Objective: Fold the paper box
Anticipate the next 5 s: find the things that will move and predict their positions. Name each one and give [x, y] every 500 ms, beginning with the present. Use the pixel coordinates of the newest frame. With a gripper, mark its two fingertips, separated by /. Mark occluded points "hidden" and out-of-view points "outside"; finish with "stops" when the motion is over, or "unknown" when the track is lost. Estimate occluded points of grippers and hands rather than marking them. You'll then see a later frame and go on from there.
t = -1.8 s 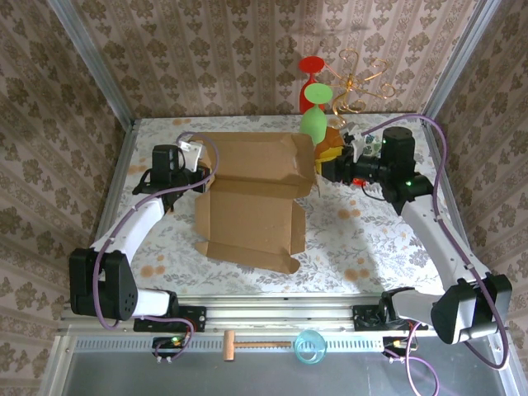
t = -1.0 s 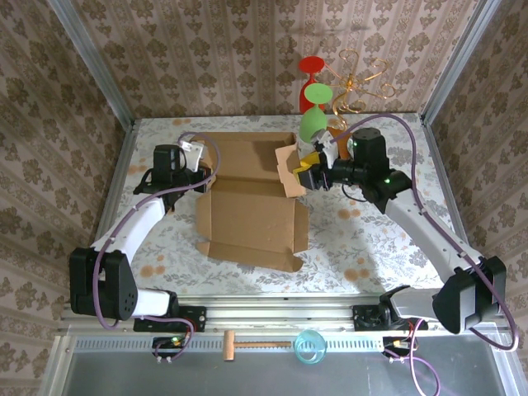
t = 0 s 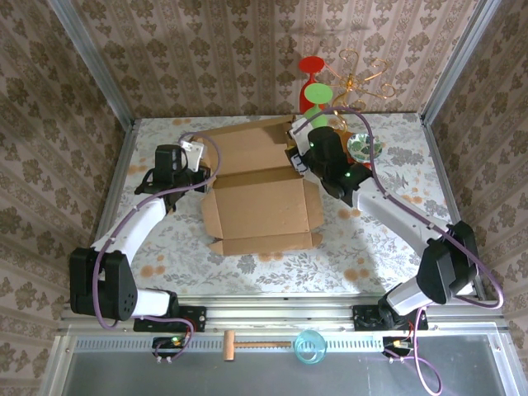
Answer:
brown cardboard box: [256, 189] [260, 186] [262, 186] [263, 185] [264, 183] [265, 181] [264, 179] [260, 181] [258, 184] [256, 186] [252, 189]
robot's left gripper: [208, 171]/[209, 171] [210, 171]/[211, 171] [212, 172]/[213, 173] [213, 170]/[214, 170] [212, 168]/[213, 168] [214, 167]/[215, 167] [205, 161]/[216, 162] [203, 158]/[214, 159] [204, 158]/[205, 158] [193, 156]/[206, 156] [198, 156]/[199, 156]
robot's right gripper: [290, 148]/[300, 142] [299, 139]/[301, 138] [305, 142]/[306, 142] [307, 138]/[313, 137] [306, 136]/[319, 134] [311, 133]/[313, 133] [311, 135]/[313, 134] [309, 138]/[311, 138] [302, 144]/[303, 144] [301, 145]/[303, 145] [298, 147]/[299, 147]

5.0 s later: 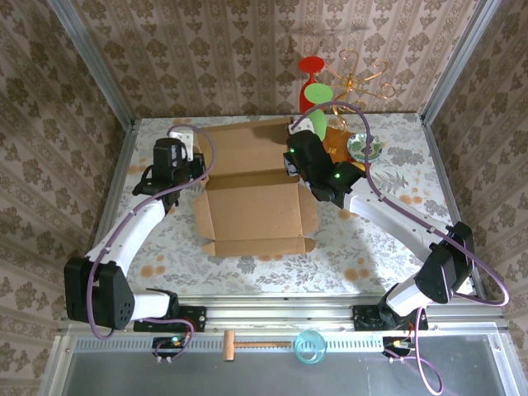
brown cardboard box: [252, 189] [257, 190] [257, 190] [260, 191] [262, 191] [251, 191] [246, 195] [240, 198] [236, 200] [239, 200] [242, 200]
robot's left gripper: [198, 156]/[199, 156] [191, 155]/[207, 155] [191, 153]/[207, 154] [204, 156]/[205, 156] [206, 154]/[207, 154] [198, 146]/[200, 146] [204, 143]/[205, 143] [208, 142]/[209, 143] [211, 145]/[212, 146] stops
robot's right gripper: [298, 147]/[299, 147] [301, 148]/[302, 148] [301, 146]/[302, 145] [307, 146]/[308, 145] [310, 144]/[311, 143] [297, 134]/[319, 134] [288, 146]/[309, 133] [270, 146]/[288, 125] [297, 167]/[320, 161] [290, 222]/[310, 224] [279, 231]/[285, 232]

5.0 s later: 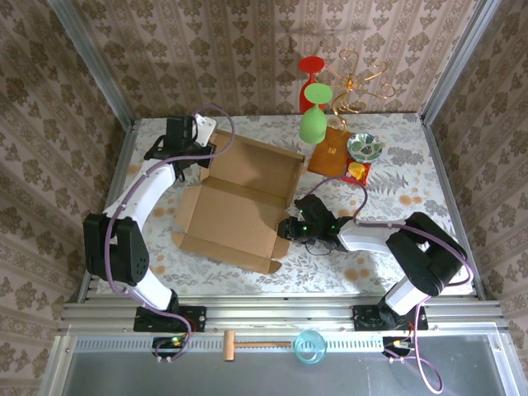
brown cardboard box: [242, 200] [252, 196] [254, 187] [255, 184] [252, 183] [245, 183] [237, 193] [242, 191] [251, 189] stops
robot's left gripper: [209, 148]/[210, 148] [188, 148]/[204, 147] [172, 194]/[190, 182] [195, 212]/[208, 197] [206, 203]/[211, 198] [198, 177]/[199, 176] [200, 166]/[200, 166] [225, 150]/[225, 151] [237, 152]/[237, 152] [240, 154]/[240, 154] [187, 140]/[202, 149]
robot's right gripper: [279, 231]/[285, 233] [279, 225]/[279, 226] [273, 217]/[274, 218] [270, 218]/[271, 218] [268, 215]/[268, 216] [263, 202]/[273, 215] [270, 185]/[282, 189] [292, 150]/[306, 144] [284, 154]/[296, 142] [287, 153]/[292, 147] [293, 157]/[293, 157]

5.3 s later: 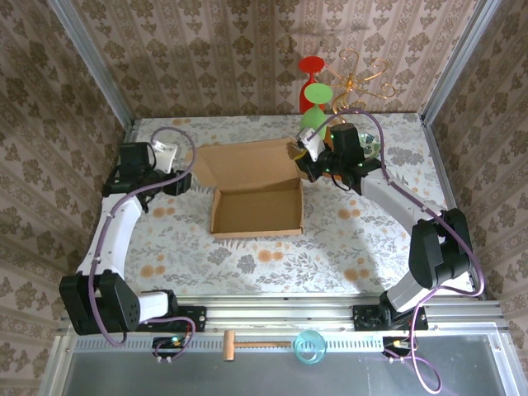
brown cardboard box: [252, 186] [252, 187] [253, 186] [252, 184] [243, 176] [238, 184] [240, 193] [244, 201] stops
robot's left gripper: [173, 174]/[188, 178] [183, 168]/[196, 170] [199, 165]/[205, 167] [206, 165]/[206, 165] [196, 158]/[197, 158] [192, 174]/[192, 174] [193, 183]/[193, 183] [196, 193]/[196, 193] stops
robot's right gripper: [296, 159]/[296, 158] [296, 160]/[297, 160] [296, 161]/[296, 160] [294, 157]/[295, 157] [283, 150]/[284, 150] [274, 153]/[275, 153] [275, 160]/[276, 160] [276, 171]/[286, 170] [281, 172]/[294, 173] [325, 166]/[329, 169] [298, 174]/[299, 176]

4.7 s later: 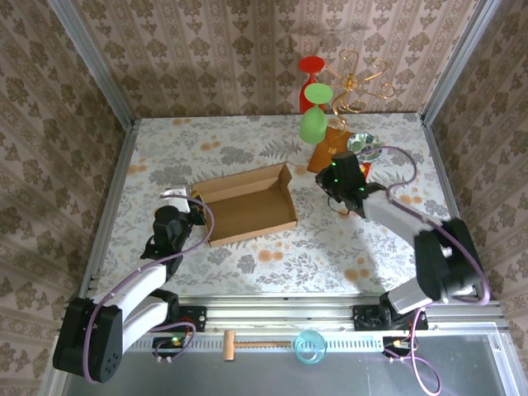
brown cardboard box: [246, 204] [248, 202] [252, 203] [255, 202] [255, 202] [256, 199] stops
robot's left gripper: [197, 194]/[198, 194] [200, 194]/[200, 194] [205, 197]/[205, 197] [208, 200]/[209, 200] [208, 200]/[209, 200] [207, 203]/[212, 203] [197, 213]/[210, 210] [186, 208]/[194, 198] [208, 213]/[216, 202] [217, 212]/[223, 204] [221, 215]/[224, 208]
robot's right gripper: [320, 176]/[323, 178] [290, 177]/[292, 179] [303, 186]/[305, 187] [300, 176]/[307, 187] [269, 159]/[275, 172] [272, 171]/[273, 173] [278, 183]/[278, 184] [282, 193]/[282, 193] stops

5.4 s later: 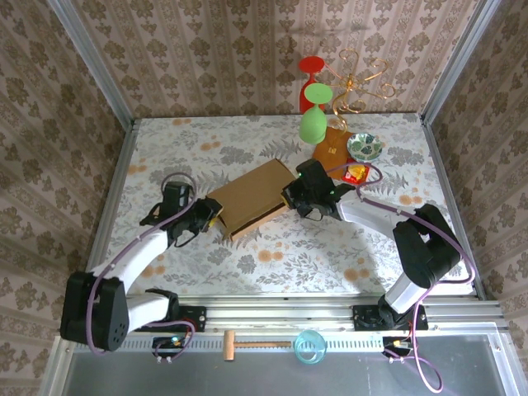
brown cardboard box: [254, 198] [255, 202] [255, 202] [259, 206] [263, 211] [265, 213] [263, 210] [261, 207] [264, 206] stops
robot's left gripper: [215, 217]/[221, 208] [217, 219]/[223, 209] [222, 226]/[227, 219] [224, 222]/[225, 222] [225, 223]/[225, 223] [224, 225]/[224, 225] [223, 225]/[223, 225] [199, 205]/[207, 195] [206, 225]/[210, 205] [223, 228]/[223, 206] [230, 221]/[226, 200]
robot's right gripper: [284, 197]/[284, 197] [286, 205]/[287, 206] [287, 207]/[287, 208] [296, 197]/[308, 209] [307, 185]/[326, 195] [295, 200]/[311, 210] [285, 200]/[295, 209] [284, 194]/[289, 204] [294, 194]/[298, 208] [296, 197]/[300, 212] [299, 196]/[302, 211]

